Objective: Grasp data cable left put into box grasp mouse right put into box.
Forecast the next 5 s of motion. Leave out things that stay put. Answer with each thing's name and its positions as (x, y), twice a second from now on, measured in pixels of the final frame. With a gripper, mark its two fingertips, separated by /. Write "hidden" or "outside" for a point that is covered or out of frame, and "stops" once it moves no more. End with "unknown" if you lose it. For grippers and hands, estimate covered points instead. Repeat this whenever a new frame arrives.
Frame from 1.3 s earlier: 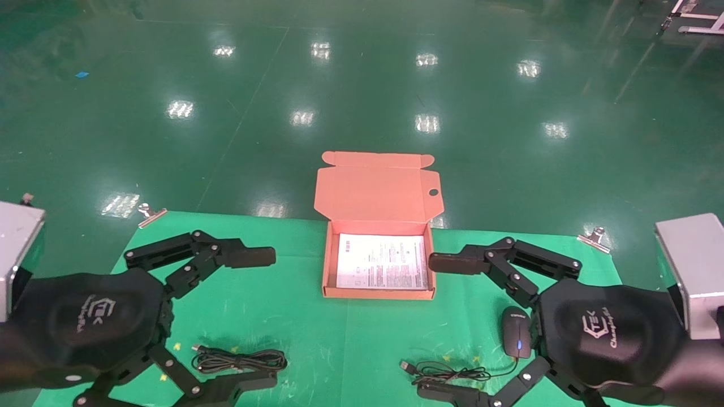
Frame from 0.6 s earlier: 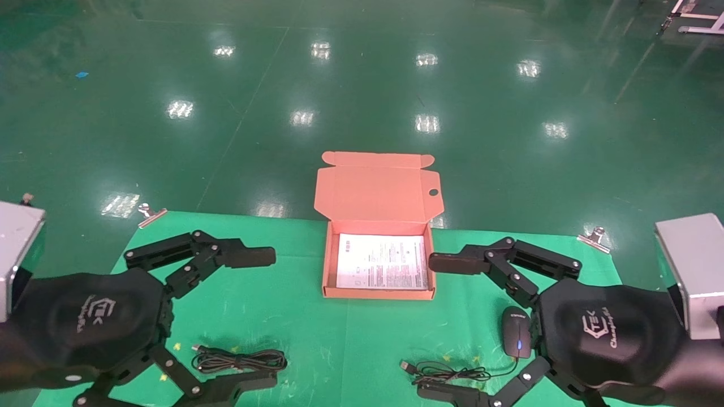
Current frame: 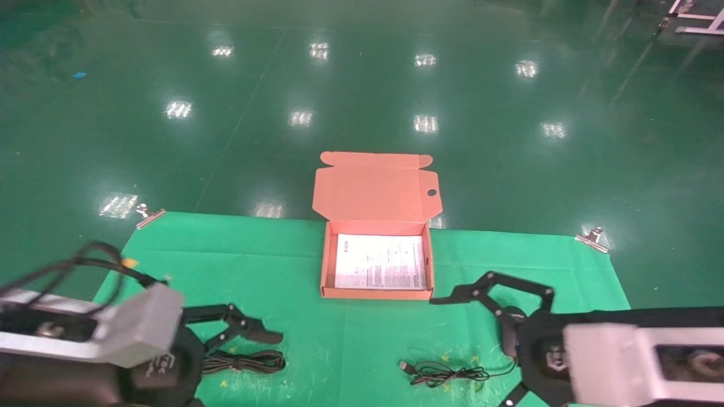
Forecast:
black coiled data cable: (239, 360) (239, 360) (239, 360) (239, 360) (239, 360) (239, 360) (239, 360) (240, 360) (232, 360) (226, 263) (251, 171)
black wired mouse: (516, 332) (516, 332) (516, 332) (516, 332) (516, 332) (516, 332) (516, 332) (516, 332) (514, 329) (484, 265) (422, 193)
robot's left gripper: outside/(279, 347) outside/(248, 372) outside/(237, 356) (224, 403)/(236, 354) (233, 396)/(240, 350) (237, 390)/(241, 346) (239, 386)/(242, 351) (242, 378)/(244, 360) (237, 364)/(237, 358) (223, 275)/(223, 270) (251, 176)/(251, 171)
robot's right gripper: outside/(439, 325) outside/(448, 356) outside/(459, 364) (487, 406)/(460, 362) (484, 405)/(460, 361) (484, 397)/(463, 355) (481, 395)/(463, 359) (475, 388)/(465, 368) (479, 359)/(476, 353) (484, 227)/(484, 224) (412, 120)/(412, 117)

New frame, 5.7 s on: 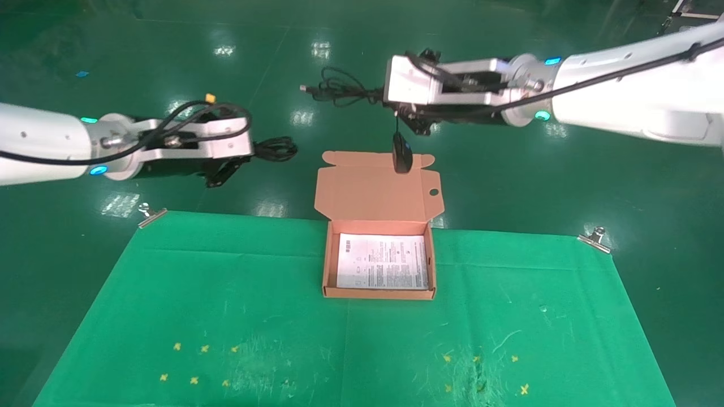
black coiled data cable: (250, 150) (210, 185) (192, 196) (184, 200) (205, 210) (257, 220) (321, 231) (370, 242) (374, 244) (381, 263) (381, 263)
black wired mouse: (402, 153) (373, 217) (359, 249) (345, 275) (350, 276) (356, 276) (360, 276) stops
robot's left gripper: (246, 162)/(245, 157) (205, 194)/(205, 190) (177, 210)/(176, 205) (177, 210)/(176, 205) (189, 215)/(188, 211) (255, 230)/(255, 226) (323, 235)/(323, 231) (359, 244)/(360, 240) (369, 247)/(369, 242) (356, 240)/(356, 227) (335, 231)/(335, 201)
robot's right gripper: (378, 103)/(378, 99) (362, 158)/(362, 155) (344, 197)/(343, 194) (348, 238)/(348, 236) (372, 251)/(372, 249) (397, 247)/(398, 238) (453, 236)/(459, 212) (488, 239)/(498, 201) (494, 239)/(505, 197) (502, 226)/(513, 183) (527, 196)/(539, 150)

